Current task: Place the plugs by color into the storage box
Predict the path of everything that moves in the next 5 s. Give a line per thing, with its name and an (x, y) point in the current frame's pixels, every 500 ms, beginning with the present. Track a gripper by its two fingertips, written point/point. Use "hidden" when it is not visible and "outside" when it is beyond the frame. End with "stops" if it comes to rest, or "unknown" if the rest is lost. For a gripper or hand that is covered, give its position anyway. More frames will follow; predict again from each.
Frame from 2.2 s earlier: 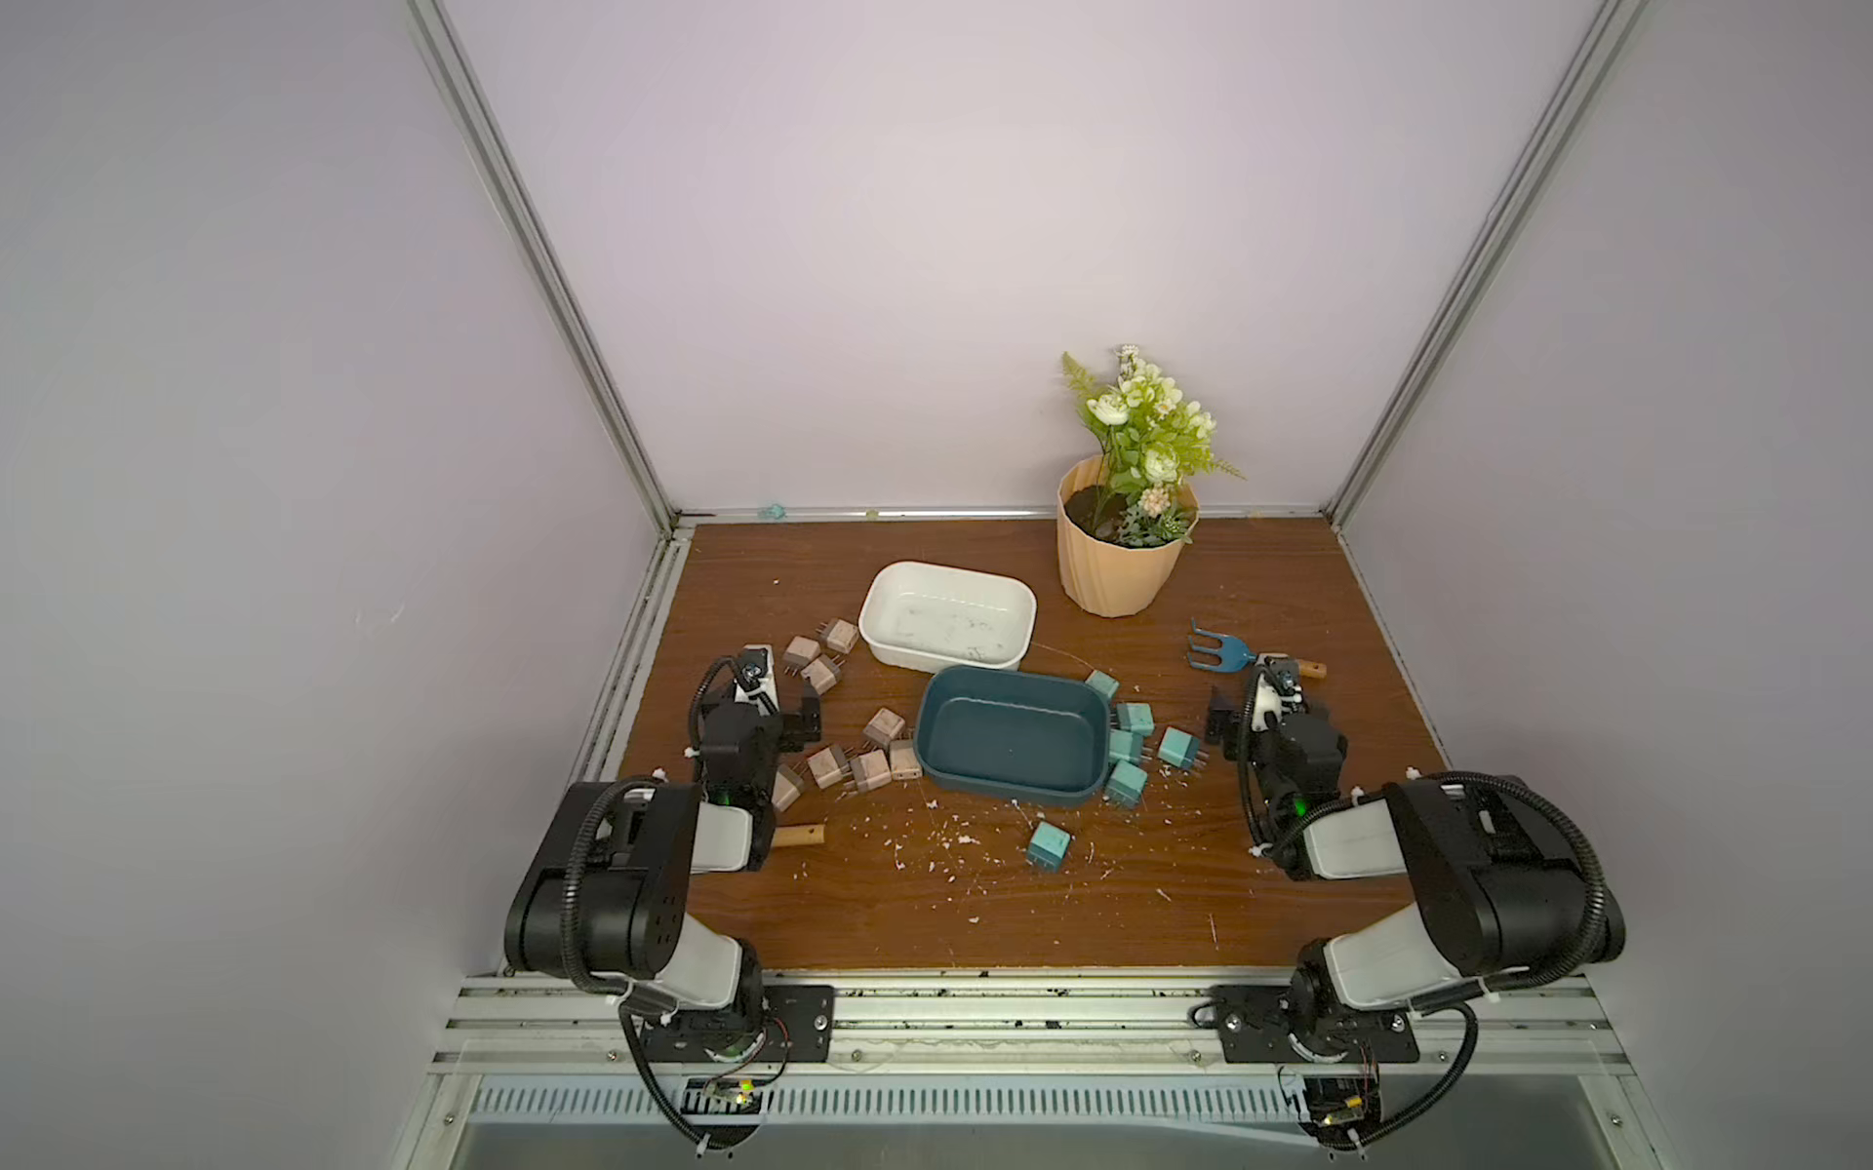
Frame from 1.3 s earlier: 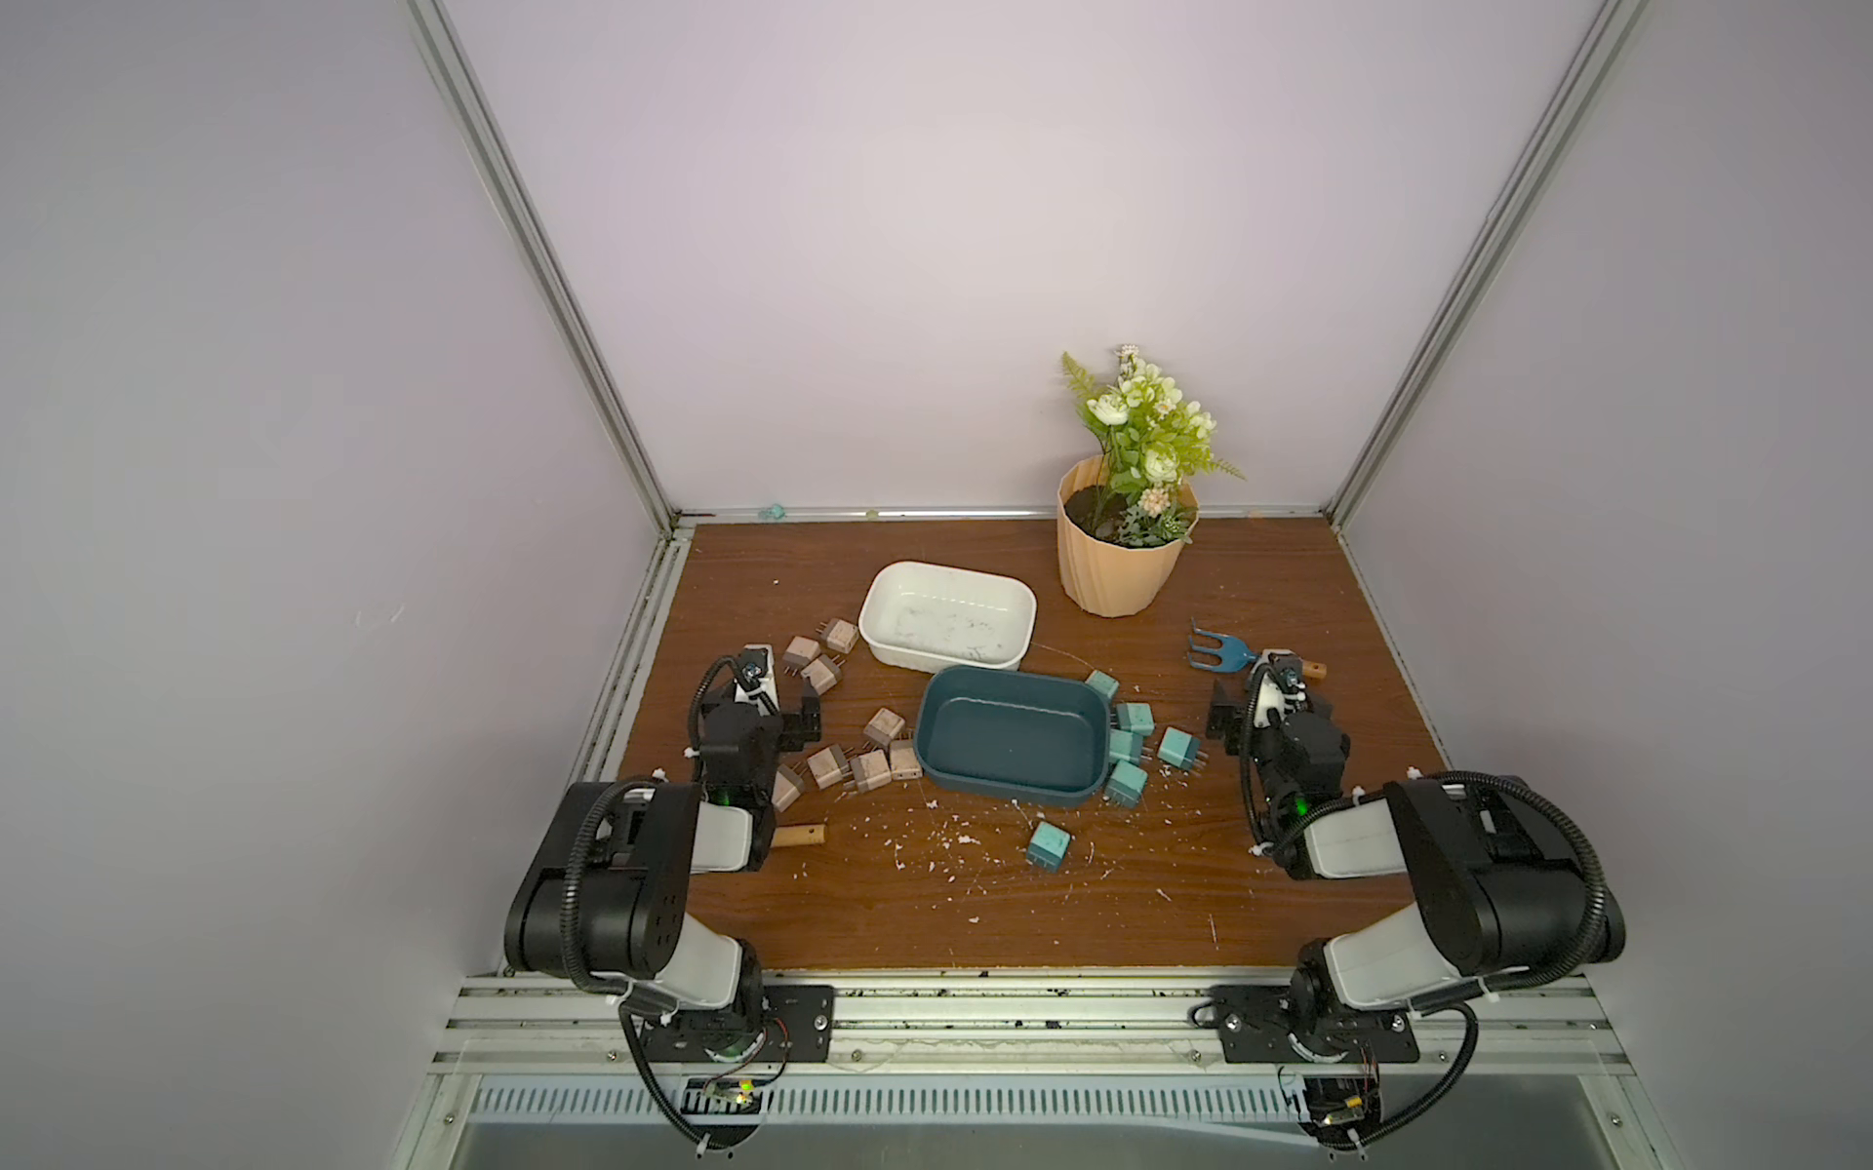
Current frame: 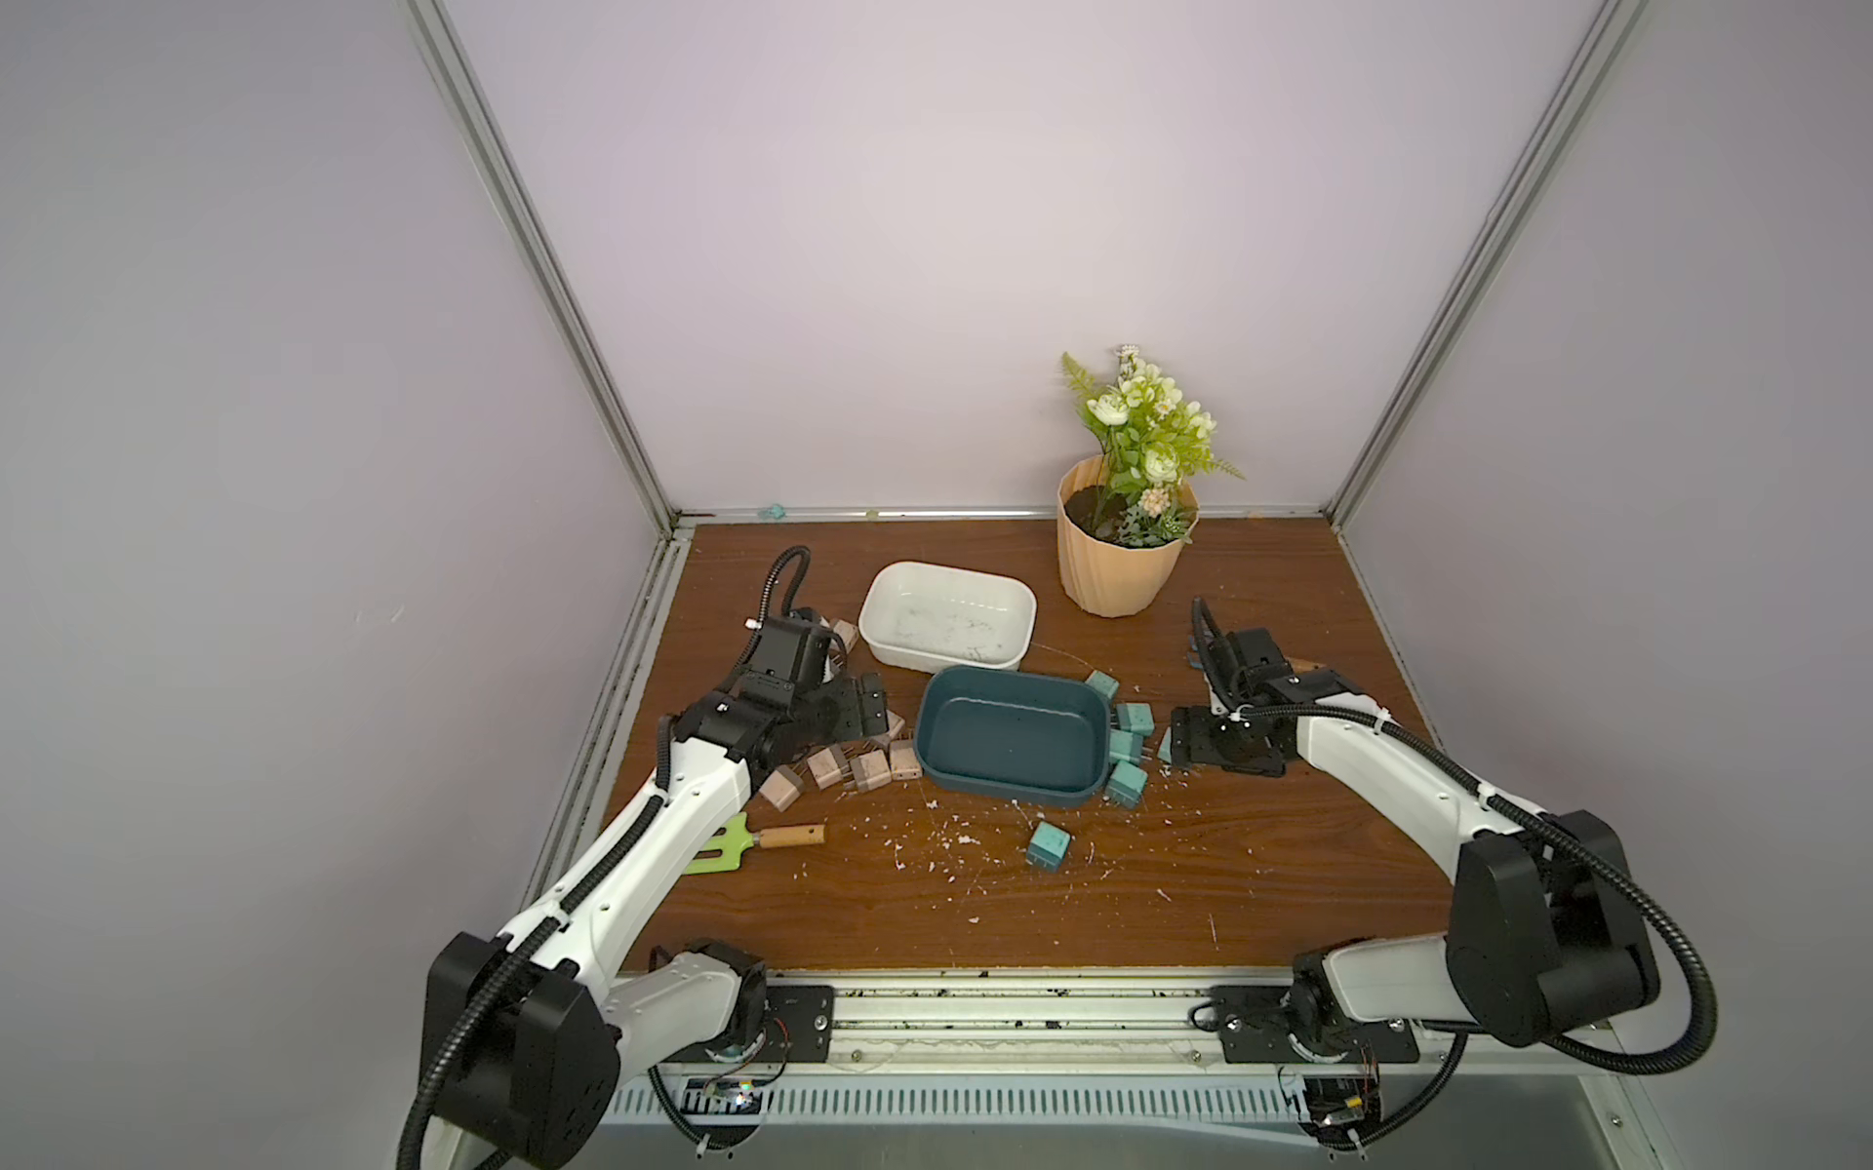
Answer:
teal plug: (1176, 749) (1180, 749) (1183, 749) (1189, 752) (1174, 723) (1088, 727) (1035, 752) stops
robot's right gripper: (1172, 749)/(1232, 757) (1165, 772)/(1231, 775) (1165, 729)/(1223, 728) (1165, 736)/(1205, 737) (1166, 710)/(1196, 711) (1047, 694)/(1075, 690) (1014, 749)/(1042, 743) (998, 719)/(1049, 707) (1139, 677)/(1194, 678) (1122, 707)/(1171, 706) (1120, 712)/(1157, 710)

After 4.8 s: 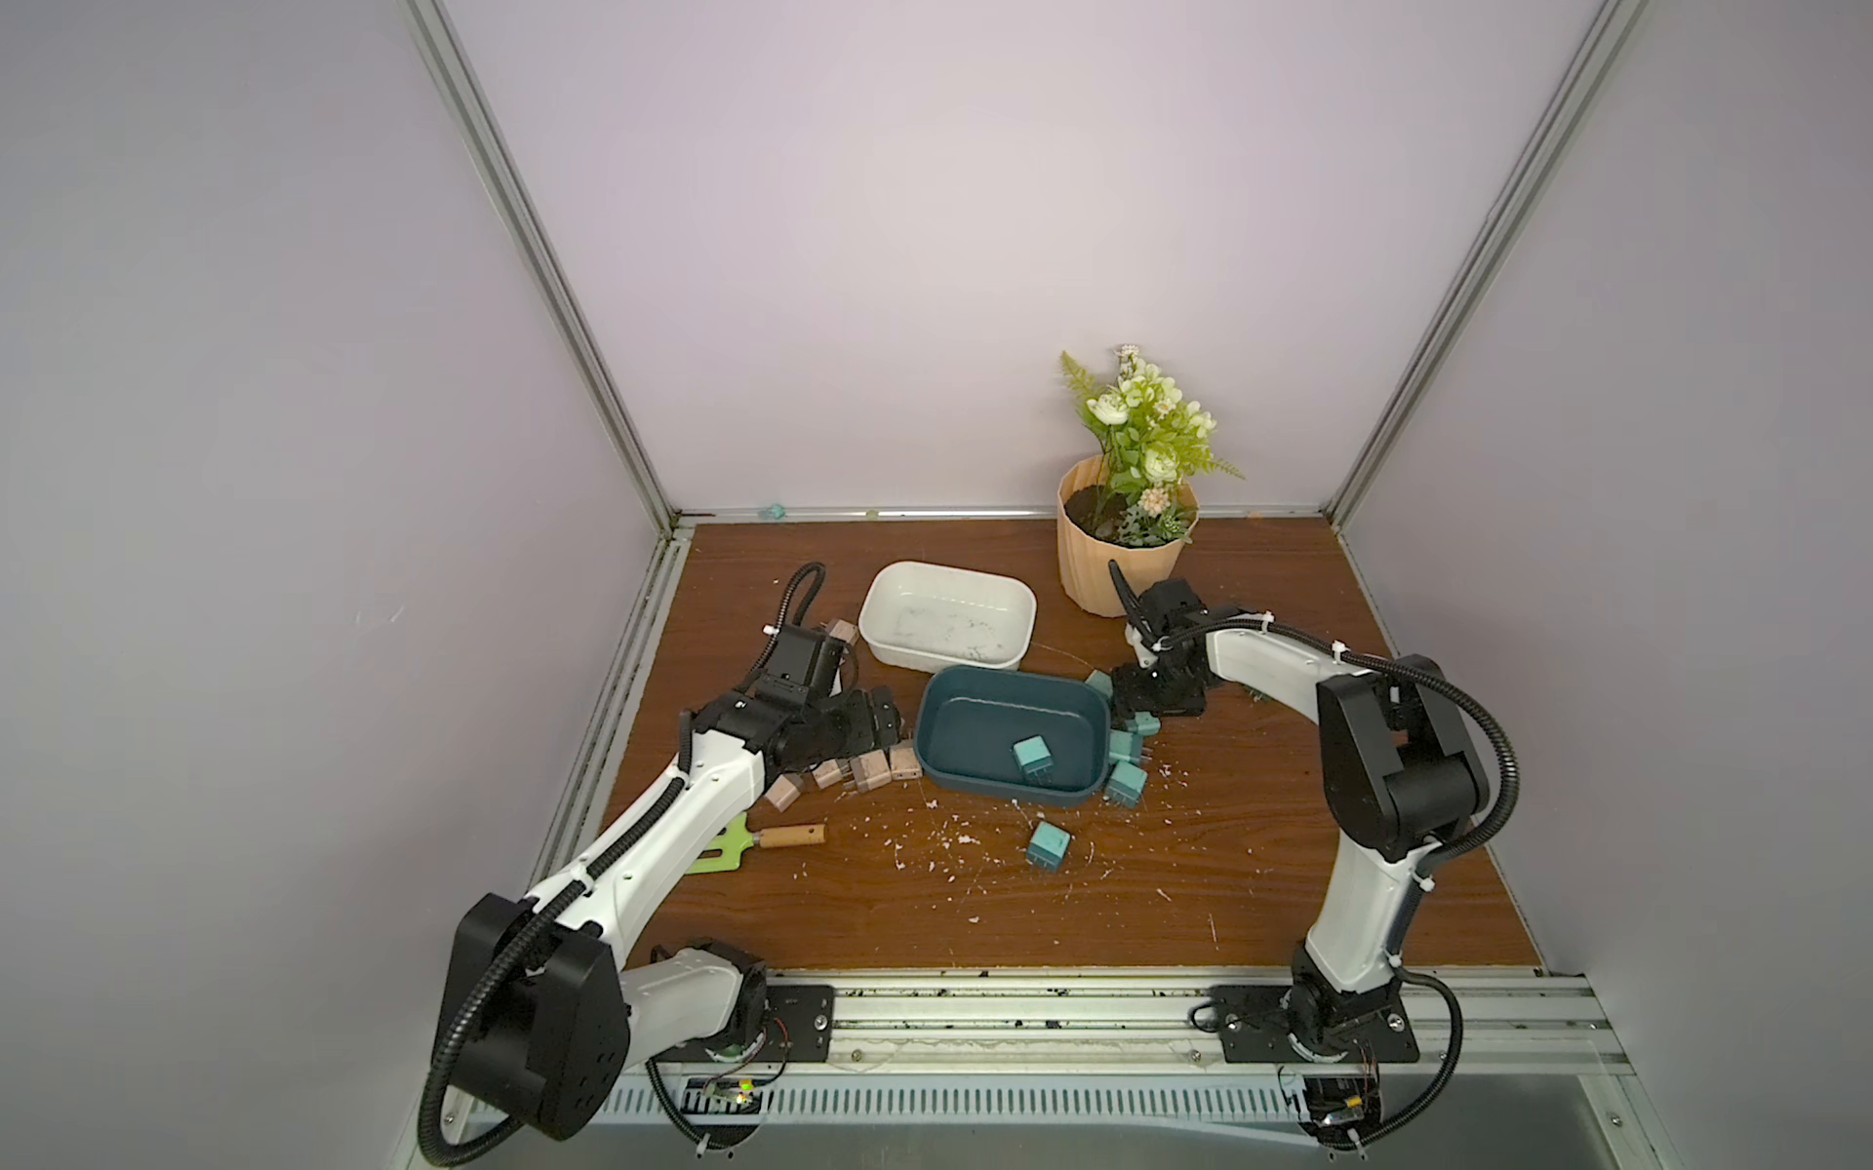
teal plug: (1144, 720) (1156, 728) (1153, 696) (1067, 729) (985, 760) stops
robot's left gripper: (832, 739)/(898, 718) (833, 740)/(898, 718) (833, 740)/(899, 718) (834, 738)/(900, 715) (827, 739)/(893, 715) (825, 743)/(892, 719) (827, 756)/(893, 732) (830, 762)/(896, 738) (831, 769)/(897, 745) (828, 760)/(894, 736) (807, 769)/(874, 740)
robot's right gripper: (1117, 711)/(1159, 709) (1126, 718)/(1159, 716) (1127, 682)/(1160, 681) (998, 704)/(1030, 695) (951, 754)/(984, 743) (974, 729)/(1034, 713) (1047, 830)/(1112, 831) (1028, 832)/(1090, 840) (1046, 846)/(1085, 850) (1050, 800)/(1088, 801) (1003, 738)/(1051, 733)

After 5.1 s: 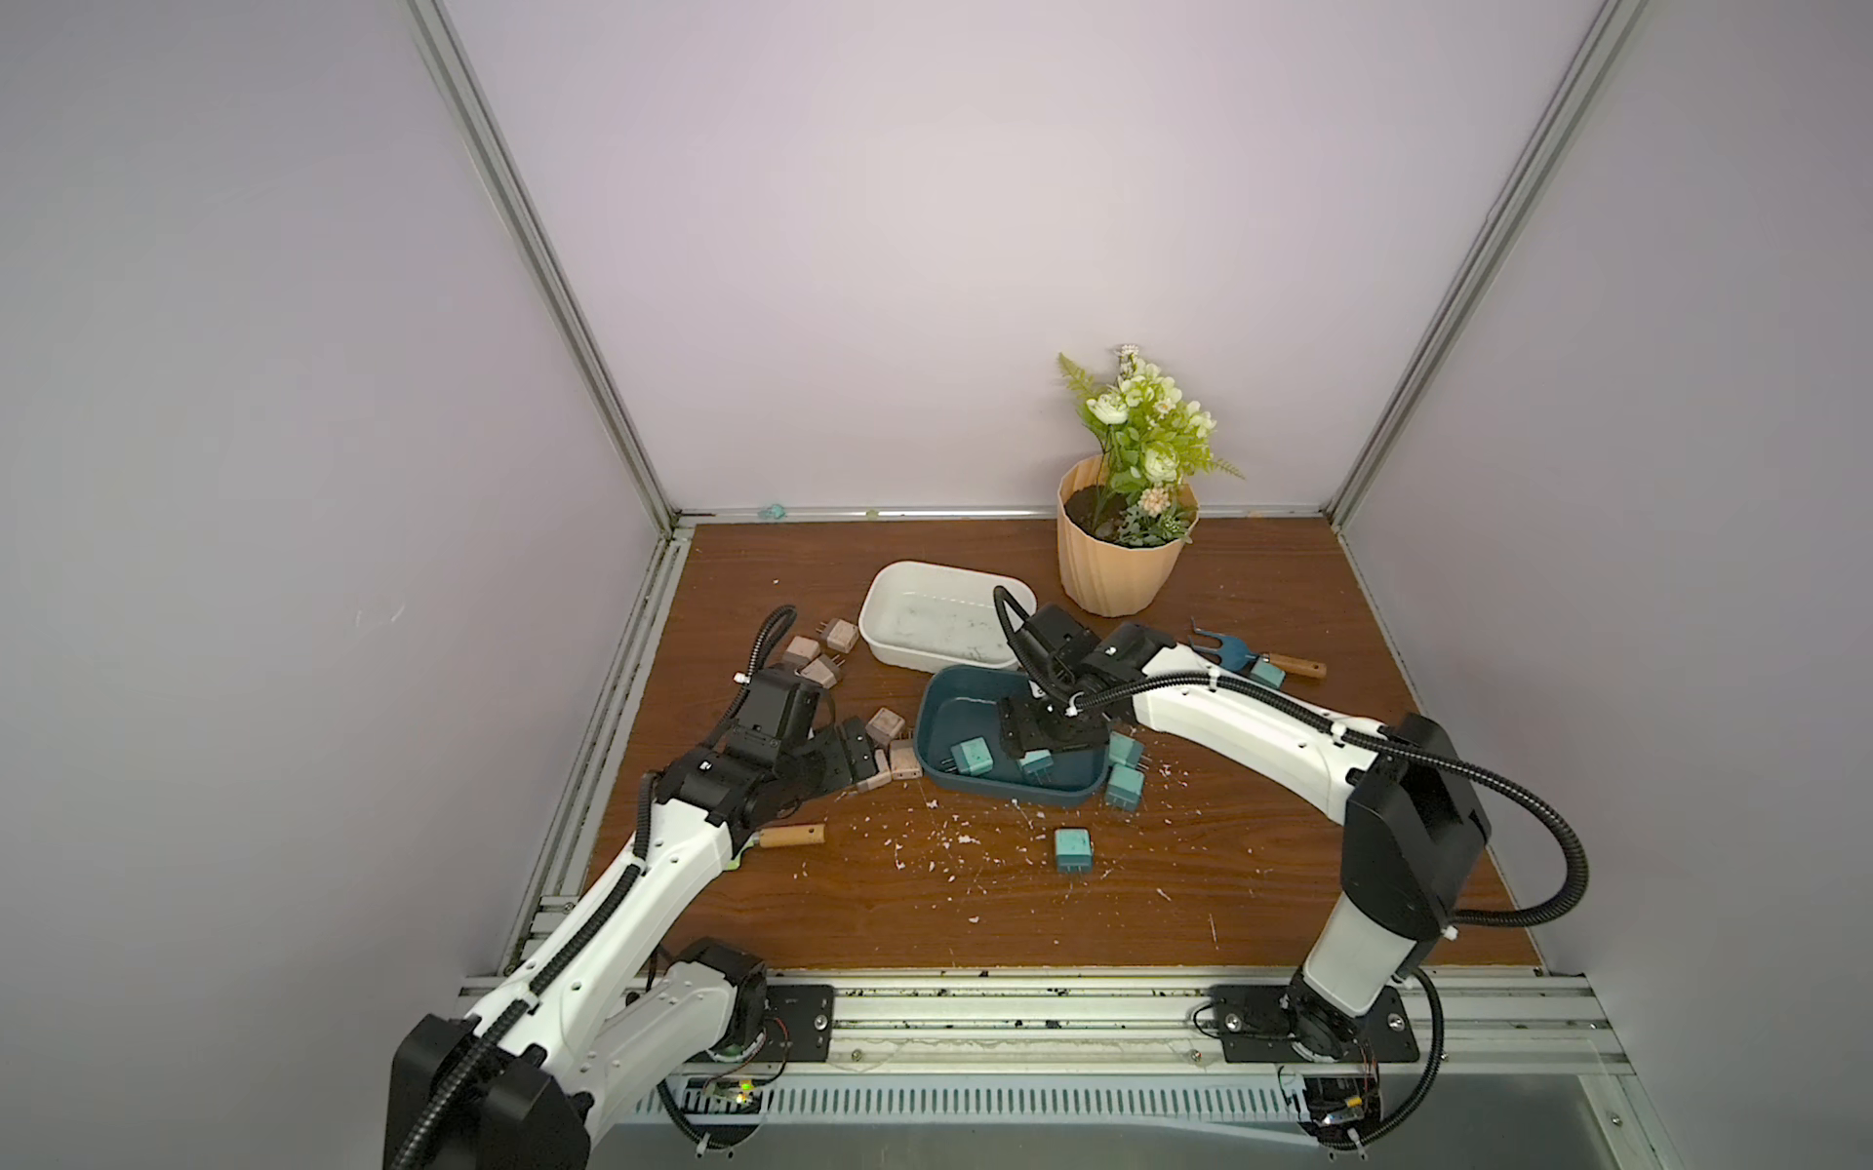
teal plug: (1071, 848) (1071, 848) (1071, 848) hidden hidden (1033, 804) hidden hidden (963, 714) stops
robot's right gripper: (1005, 745)/(1058, 739) (1064, 830)/(1130, 820) (1055, 850)/(1118, 840) (1051, 863)/(1106, 853) (1060, 870)/(1091, 863) (1031, 814)/(1062, 807) (961, 727)/(989, 719) (948, 729)/(993, 715) (1086, 696)/(1146, 694) (1118, 763)/(1178, 769) (1110, 770)/(1160, 776)

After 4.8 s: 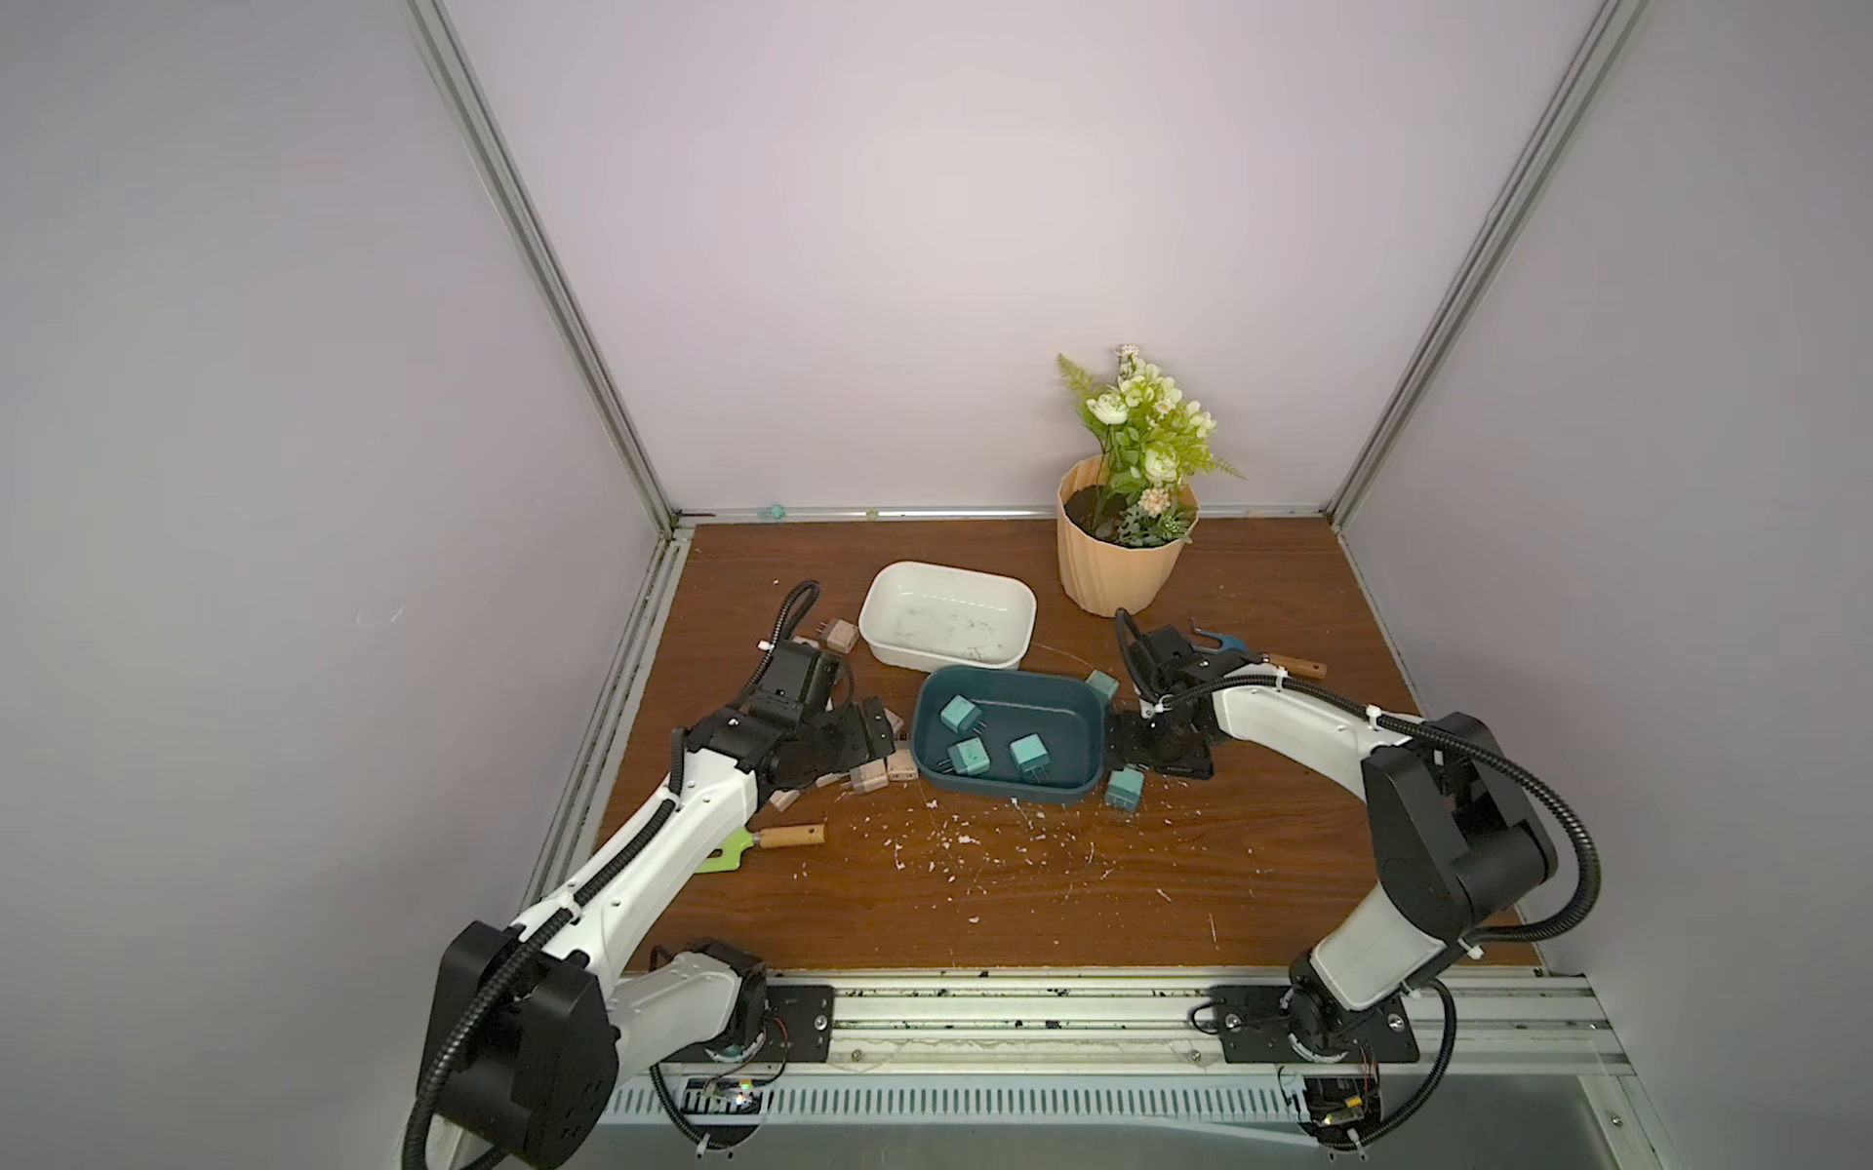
teal plug: (1124, 787) (1138, 799) (1147, 804) (1151, 788) (1116, 751) (1049, 732) (995, 717) stops
robot's right gripper: (1107, 763)/(1165, 770) (1122, 778)/(1161, 783) (1124, 800)/(1184, 812) (1141, 806)/(1172, 810) (1080, 683)/(1110, 684) (982, 725)/(1009, 720) (969, 726)/(1014, 717) (1074, 683)/(1135, 686) (1118, 773)/(1185, 770) (1111, 753)/(1173, 746) (1119, 746)/(1155, 743)

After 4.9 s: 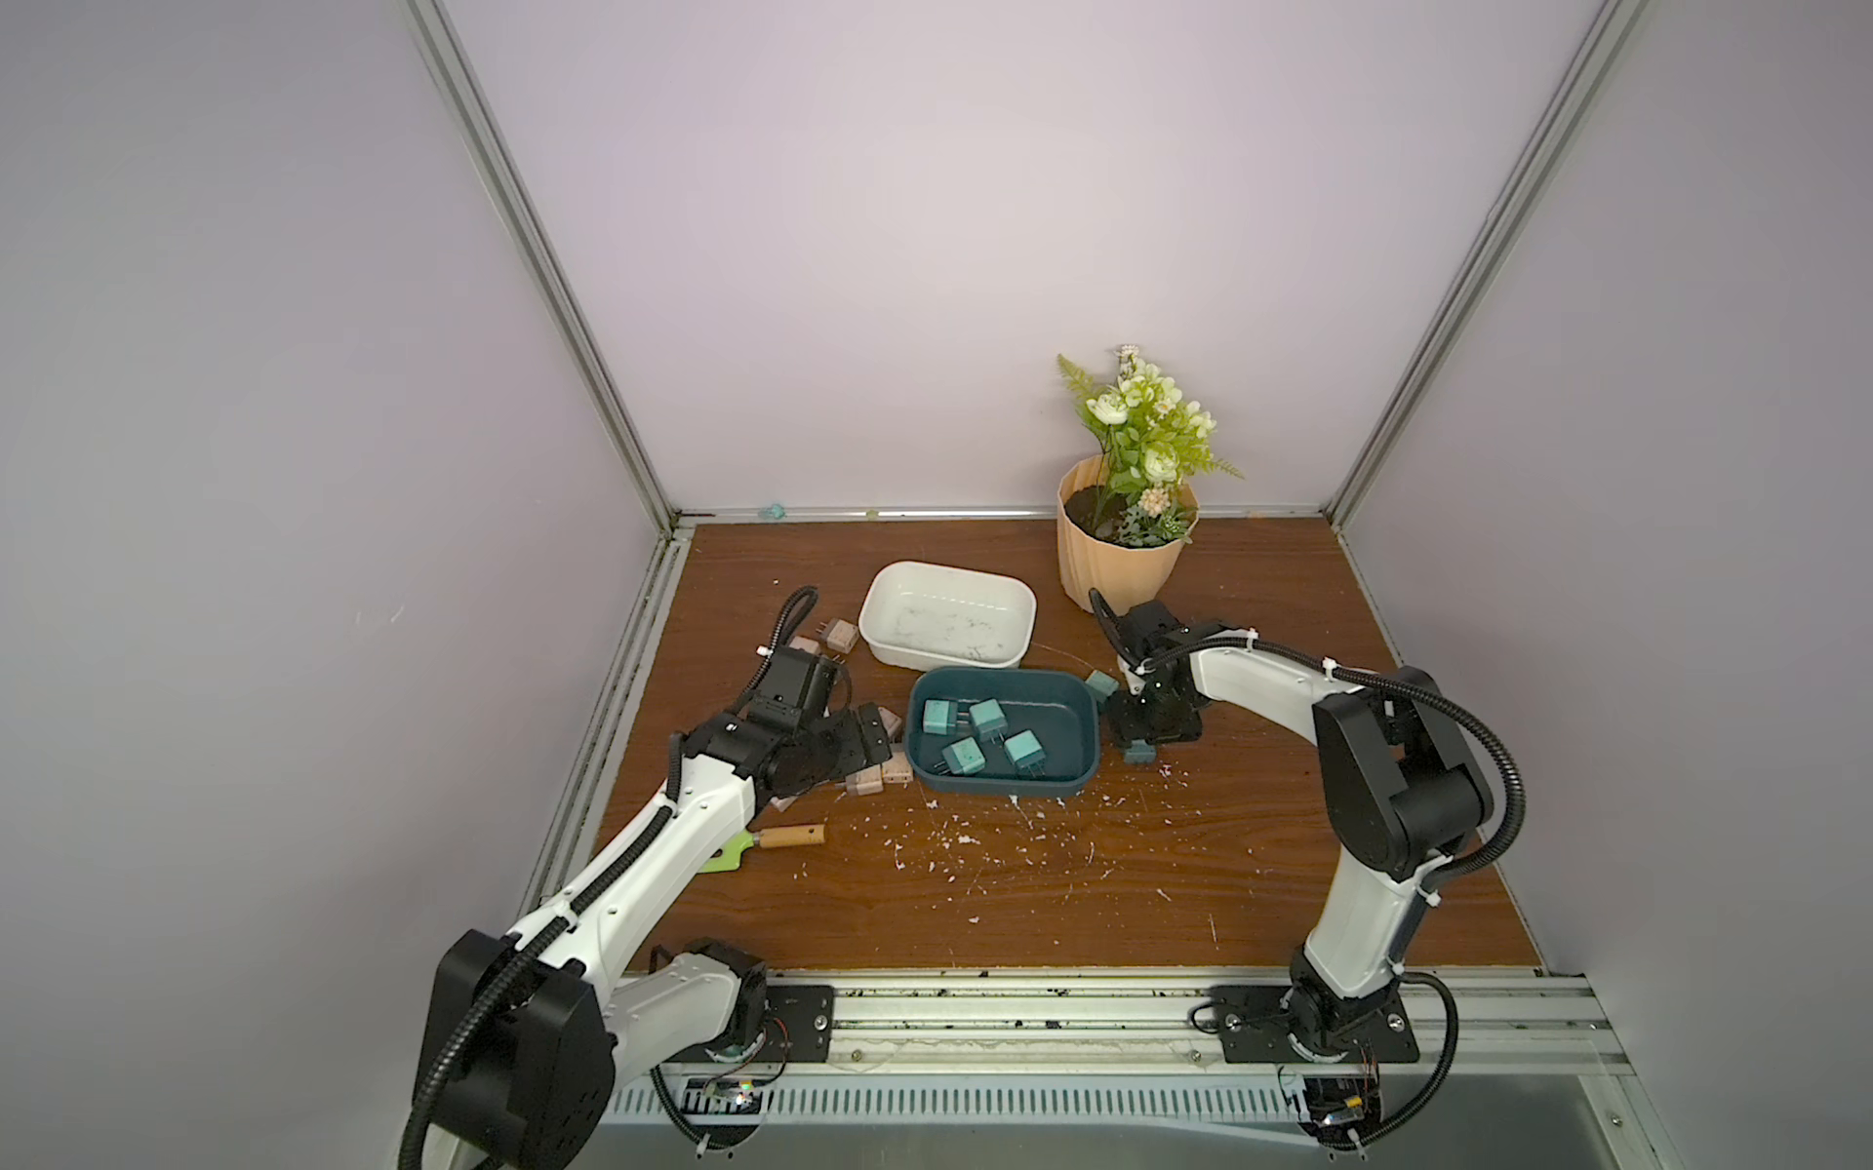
teal plug: (1021, 749) (1021, 749) (1021, 749) (1021, 752) (1021, 755) (1020, 757) (1018, 763) (1016, 769) (1021, 769) (1030, 769) (1037, 787)
teal plug: (963, 755) (963, 755) (963, 755) (967, 756) (972, 758) (971, 758) (970, 759) (969, 760) (973, 763) (980, 766) (987, 788)
teal plug: (936, 717) (936, 717) (936, 717) (942, 718) (948, 720) (949, 719) (951, 718) (954, 717) (957, 719) (963, 722) (967, 742)
teal plug: (986, 717) (986, 717) (986, 717) (990, 718) (995, 720) (995, 720) (997, 723) (998, 725) (1001, 726) (1007, 728) (1012, 745)
teal plug: (1135, 746) (1135, 719) (1088, 719) (1055, 725) (1052, 727) (1051, 728) (1052, 735) (1053, 742) (1057, 742) (1062, 740) (1068, 754)
teal plug: (1100, 687) (1100, 687) hidden hidden (1103, 684) (1109, 687) (1124, 693) (1139, 698) stops
dark teal storage box: (1001, 731) (1001, 731) (1001, 731) (1006, 731) (1013, 731) (1013, 733) (1013, 736) (1013, 740) (1018, 741) (1027, 743) (1033, 762)
robot's left gripper: (819, 763)/(885, 735) (821, 765)/(887, 737) (821, 759)/(887, 731) (817, 758)/(883, 729) (817, 757)/(883, 729) (820, 755)/(886, 727) (823, 753)/(889, 728) (855, 734)/(921, 716) (930, 723)/(979, 718) (936, 753)/(951, 752) (957, 811)/(962, 811)
robot's right gripper: (1116, 742)/(1158, 738) (1127, 742)/(1157, 741) (1050, 692)/(1078, 688) (1042, 734)/(1070, 727) (1014, 680)/(1069, 665) (1089, 627)/(1150, 627) (1071, 668)/(1123, 668) (1124, 694)/(1174, 698) (1183, 658)/(1245, 670) (1195, 679)/(1255, 695) (1147, 678)/(1204, 689)

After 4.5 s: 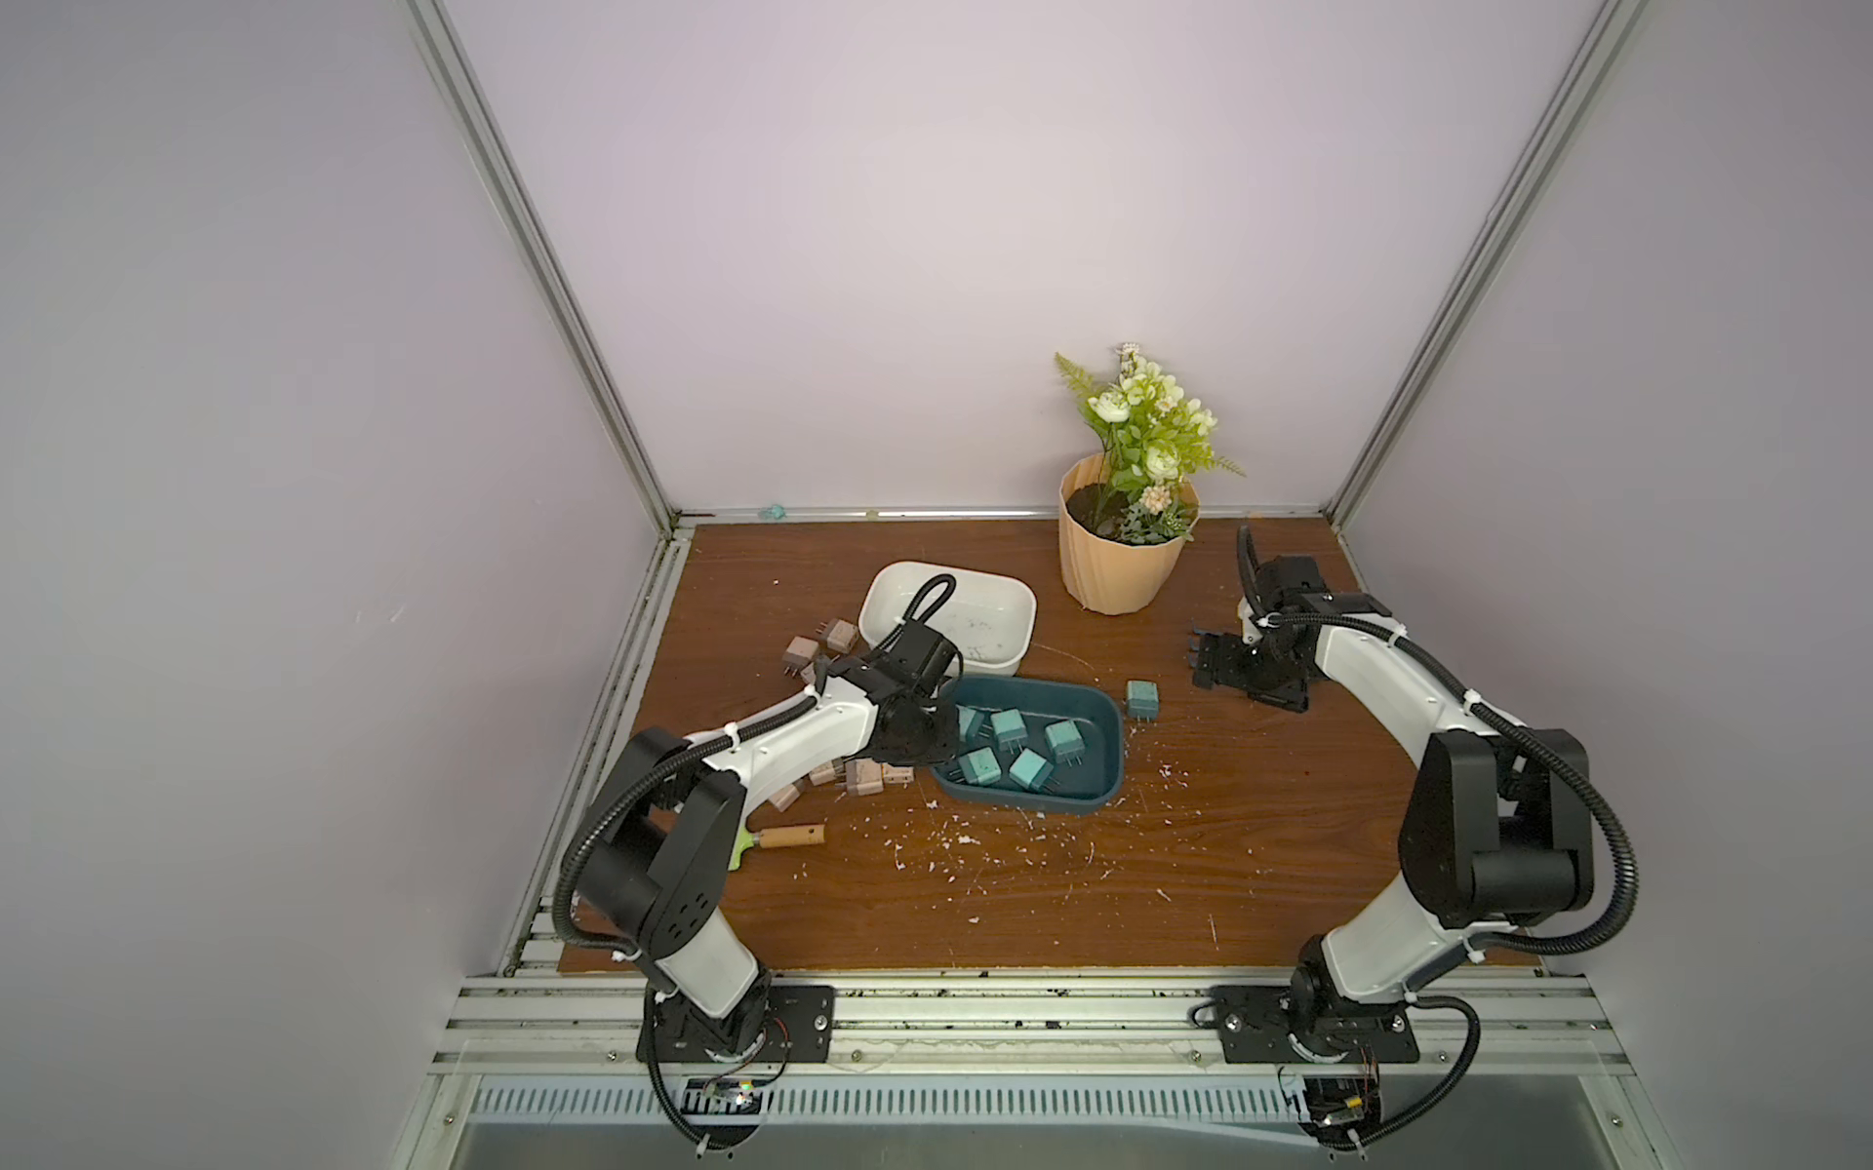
teal plug: (1030, 769) (1037, 787) (1045, 805) stops
teal plug: (980, 766) (987, 788) (993, 810) (998, 828) stops
teal plug: (963, 722) (967, 742) (971, 762) (975, 778) stops
teal plug: (1007, 728) (1012, 745) (1017, 762) stops
teal plug: (1062, 740) (1068, 754) (1073, 767) stops
teal plug: (1141, 699) (1139, 701) (1137, 703) (1135, 705) (1126, 716) (1117, 791) (1101, 822) stops
dark teal storage box: (1027, 743) (1033, 762) (1040, 781) (1045, 796) stops
robot's left gripper: (936, 753)/(951, 752) (957, 811)/(962, 811) (945, 819)/(949, 818) (906, 814)/(951, 802) (825, 760)/(895, 727) (833, 765)/(903, 736) (846, 768)/(915, 739) (856, 771)/(925, 744) stops
robot's right gripper: (1195, 679)/(1255, 695) (1147, 678)/(1204, 689) (1115, 699)/(1168, 704) (1121, 696)/(1149, 697) (1121, 670)/(1151, 670) (1100, 802)/(1130, 797) (1079, 826)/(1111, 817) (1094, 713)/(1149, 706) (1206, 660)/(1268, 673) (1245, 655)/(1291, 674) (1246, 665)/(1274, 677)

